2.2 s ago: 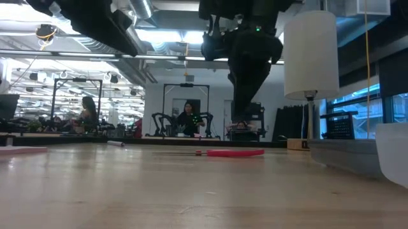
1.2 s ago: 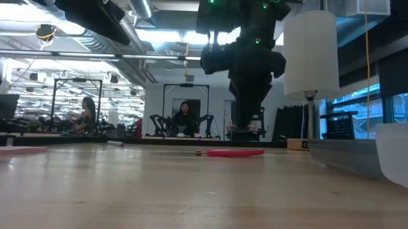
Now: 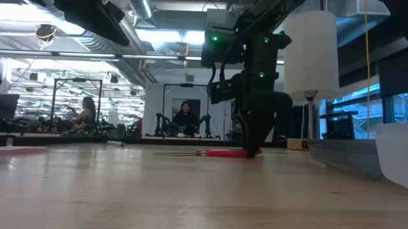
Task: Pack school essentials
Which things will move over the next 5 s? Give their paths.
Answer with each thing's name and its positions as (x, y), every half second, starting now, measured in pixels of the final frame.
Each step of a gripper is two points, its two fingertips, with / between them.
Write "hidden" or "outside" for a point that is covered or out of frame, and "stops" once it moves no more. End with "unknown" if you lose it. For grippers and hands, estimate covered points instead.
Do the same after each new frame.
red-handled scissors: (222, 153) (228, 153) (227, 151) (224, 137) (244, 95) (263, 53) (347, 14) hidden (398, 67) hidden hidden
robot's left gripper: (128, 44)/(125, 43) (128, 44)/(125, 43) (128, 44)/(125, 43) (128, 44)/(125, 43) (128, 43)/(125, 42) (116, 30)/(112, 28) outside outside outside outside outside
robot's right gripper: (249, 161)/(246, 158) (247, 160)/(247, 160) (246, 161)/(246, 160) (237, 149)/(237, 148) (242, 111)/(241, 111) (282, 56)/(280, 58) outside outside outside stops

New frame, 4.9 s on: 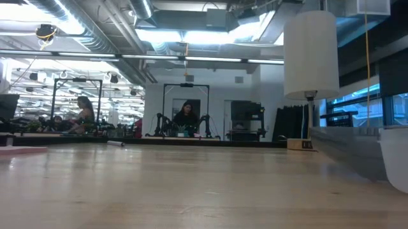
translucent plastic pencil case with lid: (376, 155) (376, 156) (375, 156) (375, 156) (375, 156) (375, 156) (375, 156) (375, 156) (375, 156) (373, 156) (361, 156)
robot's left gripper: outside outside outside outside outside outside outside outside (129, 12)/(125, 10) (112, 1)/outside outside
robot's right gripper: outside outside outside outside outside outside outside outside (342, 121)/(333, 119) (346, 152)/(339, 151) (345, 174)/(339, 171)

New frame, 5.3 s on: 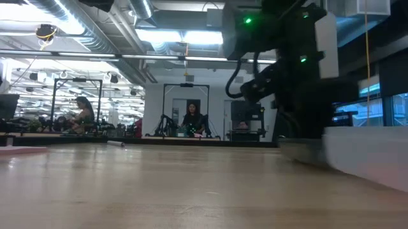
translucent plastic pencil case with lid: (354, 155) (346, 154) (338, 153) (331, 152) stops
robot's left gripper: (112, 0)/outside (115, 14)/(111, 11) (113, 20)/(110, 18) (57, 37)/(51, 33) outside outside outside outside outside outside outside
robot's right gripper: (308, 165)/(303, 162) (266, 155)/(264, 151) (245, 132)/(244, 129) (205, 69)/(205, 70) outside/(178, 3) outside outside outside stops

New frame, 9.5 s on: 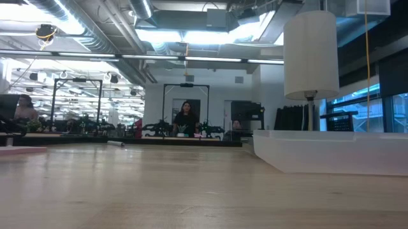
red-handled scissors: hidden hidden hidden hidden hidden hidden hidden (354, 161) (335, 160) (324, 160) (324, 160)
translucent plastic pencil case with lid: (331, 152) (331, 152) (331, 152) (331, 152) (331, 152) (331, 152) (330, 152) (318, 152) (307, 152) (301, 152) (301, 152)
yellow and green crayon box: hidden hidden (24, 46) (45, 59) (85, 70) (110, 78) (109, 78) (109, 78) (128, 67) (160, 50) (207, 46)
robot's left gripper: outside outside (33, 74)/outside (70, 79)/(37, 65) (106, 86)/(87, 80) (122, 91)/(112, 87) (123, 91)/(112, 88) (121, 91)/(109, 88) (124, 90)/(113, 86) (175, 60)/(167, 44) (224, 51)/(219, 33)
robot's right gripper: outside outside outside (278, 14)/(278, 17) (340, 65)/(341, 65) (398, 128)/(401, 127) (393, 143)/(396, 142) (370, 149)/(374, 149) (324, 126)/(327, 128) (306, 61)/(308, 63) (308, 30)/(309, 32)

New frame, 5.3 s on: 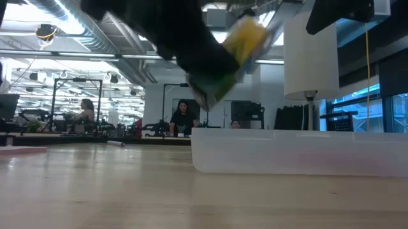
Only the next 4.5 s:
yellow and green crayon box: (231, 62) (233, 82) (233, 90) (233, 94) (239, 106) (252, 130) (260, 144) stops
robot's left gripper: (237, 79)/(237, 70) (239, 97)/(240, 94) (236, 101)/(237, 98) (237, 109)/(238, 109) (237, 108)/(238, 108) (233, 111)/(236, 112) (212, 65)/(208, 51) (133, 77)/(132, 71) (122, 93)/(129, 94) (118, 117)/(121, 119)
robot's right gripper: (310, 31)/(312, 33) (311, 30)/(312, 33) (310, 30)/(312, 33) (310, 30)/(311, 33) (309, 28)/(310, 31) (308, 27)/(309, 30) (308, 27)/(309, 30) (301, 13)/(301, 16) outside outside

